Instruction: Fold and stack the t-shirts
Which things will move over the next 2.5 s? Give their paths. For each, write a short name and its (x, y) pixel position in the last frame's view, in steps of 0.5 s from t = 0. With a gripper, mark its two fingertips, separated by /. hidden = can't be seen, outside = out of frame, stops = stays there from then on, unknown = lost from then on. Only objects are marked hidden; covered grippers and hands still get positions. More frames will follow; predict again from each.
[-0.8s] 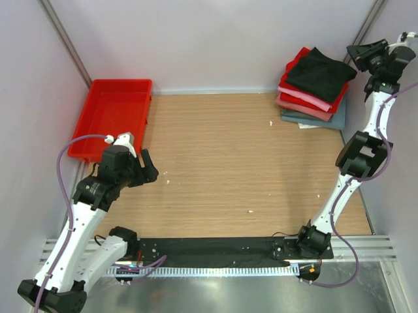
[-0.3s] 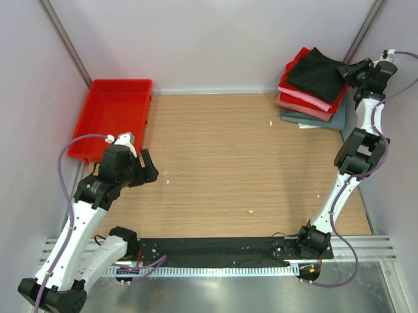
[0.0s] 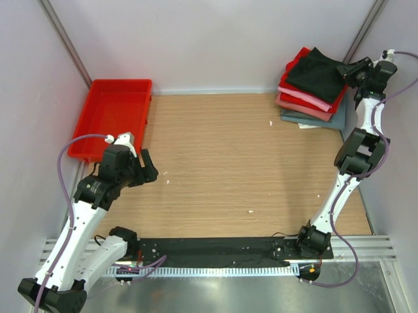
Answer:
robot's left gripper: (138, 176)/(157, 172) (138, 176)/(157, 171) (138, 176)/(157, 171) (130, 157)/(150, 152) (128, 159)/(147, 153) (127, 159)/(145, 156)
robot's right gripper: (339, 68)/(341, 71) (362, 39)/(369, 53) (309, 112)/(323, 123) (298, 134)/(313, 144) (278, 153)/(290, 162) (275, 158)/(289, 166)

